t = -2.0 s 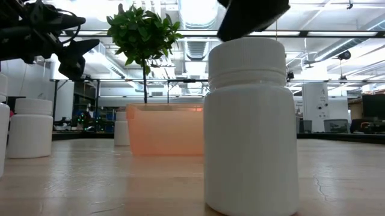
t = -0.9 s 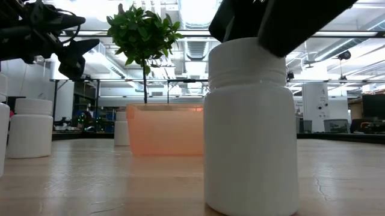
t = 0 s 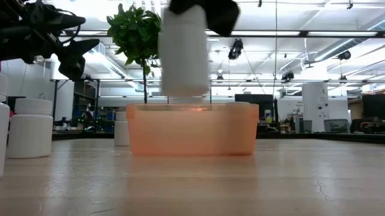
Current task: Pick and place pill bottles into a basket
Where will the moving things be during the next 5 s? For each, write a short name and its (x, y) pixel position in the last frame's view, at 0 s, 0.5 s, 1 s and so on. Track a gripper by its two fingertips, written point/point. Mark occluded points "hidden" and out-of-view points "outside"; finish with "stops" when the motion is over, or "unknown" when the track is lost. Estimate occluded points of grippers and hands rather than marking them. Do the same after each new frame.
white pill bottle: (184, 51) (168, 37) (181, 45) (185, 63) (188, 81) (190, 99) (192, 108) (194, 117) (196, 126) stops
robot's right gripper: (182, 11)/(183, 32) (160, 12)/(167, 25) (174, 25)/(179, 34) (208, 37)/(210, 44) (198, 56)/(199, 61) (186, 79)/(188, 82) (187, 99)/(189, 101) (188, 107)/(190, 108) (190, 108)/(192, 110) (189, 97)/(191, 100) (186, 77)/(188, 83)

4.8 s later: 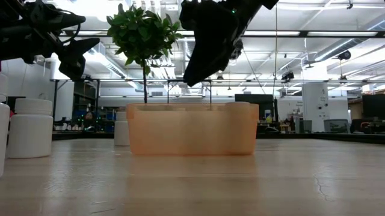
robot's left gripper: (98, 42)/(87, 25) (98, 42)/(87, 25) (98, 42)/(87, 25) (98, 43)/(87, 25) (98, 42)/(87, 25) (98, 42)/(87, 25) (98, 42)/(87, 25) (98, 41)/(87, 24) (98, 42)/(87, 24) (98, 40)/(89, 19) outside
robot's right gripper: (186, 79)/(189, 85) (185, 76)/(189, 83) (172, 26)/(175, 41) outside/(223, 3) outside outside outside outside/(309, 13) (320, 32)/(304, 49) stops

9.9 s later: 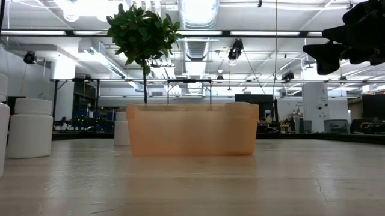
white pill bottle: (1, 125) (1, 125) (1, 125) (1, 125) (1, 125) (1, 125) (1, 125) (1, 125) (1, 125) (1, 125) (49, 67)
robot's left gripper: outside outside outside outside outside outside outside outside outside outside (50, 36)/(63, 23)

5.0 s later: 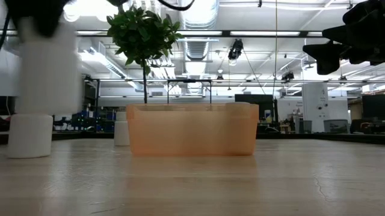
white pill bottle: (49, 67) (157, 67) (198, 63) (197, 62) (198, 73) (198, 97) (195, 115) (197, 121) (201, 122) (200, 124) (199, 127)
robot's left gripper: (50, 36)/(63, 23) (176, 43)/(193, 33) (191, 42)/(207, 32) (183, 47)/(195, 38) (188, 62)/(200, 56) (188, 87)/(198, 83) (187, 96)/(196, 94) (192, 106)/(201, 103) (191, 106)/(200, 103) (190, 106)/(203, 103) (179, 94)/(193, 89)

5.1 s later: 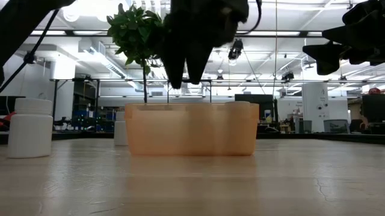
white pill bottle: (31, 128) (31, 128) (31, 128) (31, 128) (31, 128) (31, 128) (31, 128) (48, 120) (90, 99) (131, 78) (159, 70)
robot's left gripper: (180, 86)/(195, 80) (152, 62)/(168, 55) (70, 64)/(90, 58) (39, 71)/(62, 65) (24, 76)/(47, 71) (21, 89)/(44, 86) (22, 104)/(44, 101) (28, 104)/(44, 102) (58, 67)/(72, 63) (117, 44)/(127, 39) (154, 65)/(163, 62)

